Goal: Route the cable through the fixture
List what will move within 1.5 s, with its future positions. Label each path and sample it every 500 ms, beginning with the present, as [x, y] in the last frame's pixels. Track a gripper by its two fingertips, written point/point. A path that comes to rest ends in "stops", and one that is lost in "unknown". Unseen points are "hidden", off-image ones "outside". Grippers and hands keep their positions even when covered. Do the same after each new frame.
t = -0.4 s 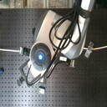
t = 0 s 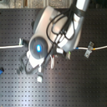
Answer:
white cable with colored bands: [53, 57] [53, 56] [52, 55] [51, 54]
robot's right gripper: [47, 49]/[47, 49] [43, 41]/[43, 40] [37, 40]/[37, 39] [31, 38]/[32, 38]

